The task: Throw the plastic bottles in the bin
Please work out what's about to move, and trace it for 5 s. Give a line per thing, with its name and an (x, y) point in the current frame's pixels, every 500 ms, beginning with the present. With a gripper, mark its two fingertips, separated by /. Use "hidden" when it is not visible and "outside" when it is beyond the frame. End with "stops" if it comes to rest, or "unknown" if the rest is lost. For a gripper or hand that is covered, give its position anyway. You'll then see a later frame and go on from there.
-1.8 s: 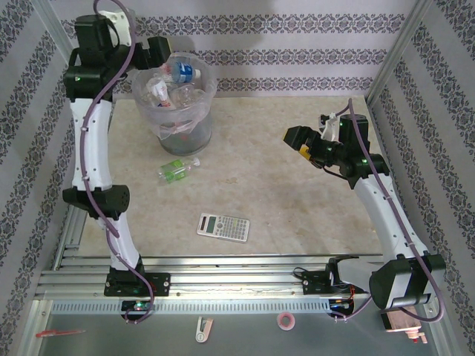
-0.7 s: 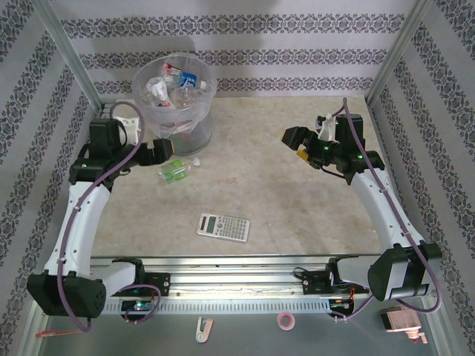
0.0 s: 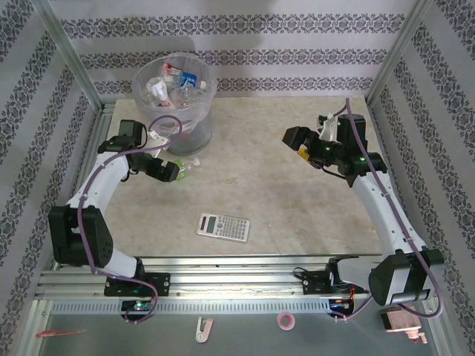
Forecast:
clear bottle with green label: (177, 170) (177, 170) (178, 169) (179, 165) (180, 156) (173, 116) (157, 43) (162, 27) (187, 68) (207, 101) (209, 104)
robot's left gripper: (154, 164)/(175, 173) (157, 165)/(176, 177) (161, 164)/(179, 179) (168, 168)/(178, 177) (174, 168)/(183, 175) (167, 132)/(179, 137) (146, 43)/(162, 47) (148, 20)/(166, 24) (146, 35)/(179, 40) (131, 23)/(168, 30) (113, 79)/(147, 74)
robot's right gripper: (283, 138)/(298, 151) (283, 139)/(298, 152) (283, 141)/(298, 154) (282, 143)/(297, 156) (282, 143)/(297, 156) (281, 143)/(296, 156) (281, 142)/(296, 156) (282, 142)/(297, 155) (282, 142)/(297, 155) (282, 144)/(298, 157) (263, 134)/(281, 144)

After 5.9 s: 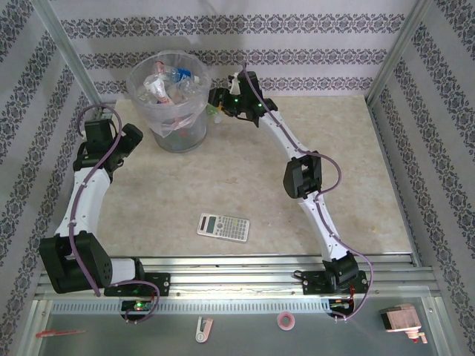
clear bottle with green label: (212, 108) (211, 107) (210, 106) (211, 107) (210, 107) (211, 106) (213, 107) (218, 118) (231, 142) (238, 150) (240, 152)
robot's left gripper: (117, 154)/(135, 134) (124, 143)/(139, 124) (137, 128)/(151, 112) (152, 138)/(167, 124) (170, 147)/(185, 135) (171, 143)/(186, 132) (172, 144)/(187, 132) (174, 142)/(188, 132) (177, 140)/(192, 131) (168, 134)/(185, 126) (158, 139)/(177, 131)
robot's right gripper: (206, 99)/(215, 105) (197, 110)/(212, 116) (214, 113)/(230, 119) (214, 110)/(225, 117) (211, 113)/(219, 120) (212, 116)/(218, 121) (212, 119)/(216, 122) (215, 127)/(218, 130) (229, 157)/(240, 163) (234, 135)/(255, 139) (230, 152)/(250, 147)

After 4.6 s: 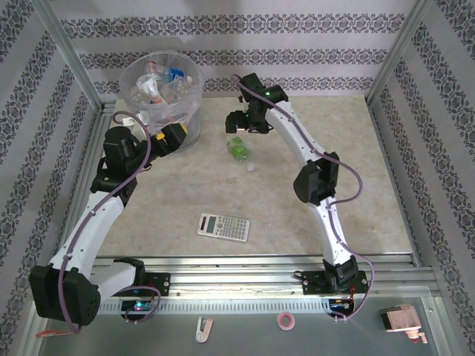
clear bottle with green label: (240, 152) (240, 152) (237, 152) (237, 152) (236, 145) (225, 79) (225, 23) (215, 29) (192, 53) (184, 58) (182, 61)
robot's left gripper: (168, 135)/(184, 128) (148, 141)/(169, 132) (113, 150)/(135, 131) (111, 151)/(132, 133) (103, 149)/(122, 129) (103, 137)/(121, 118) (93, 99)/(114, 87) (95, 95)/(117, 87) (98, 97)/(119, 88) (100, 100)/(122, 92) (137, 98)/(162, 99)
robot's right gripper: (232, 131)/(254, 132) (229, 154)/(248, 148) (228, 155)/(246, 148) (225, 149)/(241, 143) (230, 144)/(238, 142) (220, 76)/(229, 76) outside (224, 9)/(232, 11) (191, 60)/(209, 62) (195, 62)/(215, 62) (229, 115)/(251, 110)

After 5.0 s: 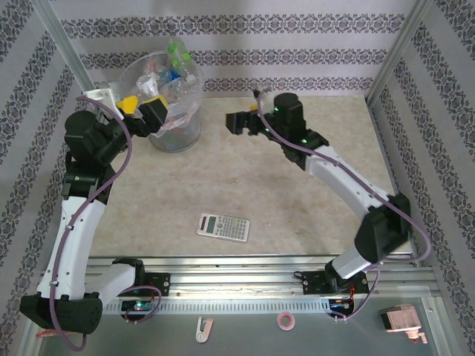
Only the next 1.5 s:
robot's left gripper: (137, 98)/(162, 98) (135, 165)/(162, 160) (135, 175)/(161, 173) (144, 165)/(169, 167)
robot's right gripper: (228, 115)/(250, 109) (310, 160)/(337, 164) (318, 161)/(344, 166) (311, 162)/(336, 164)

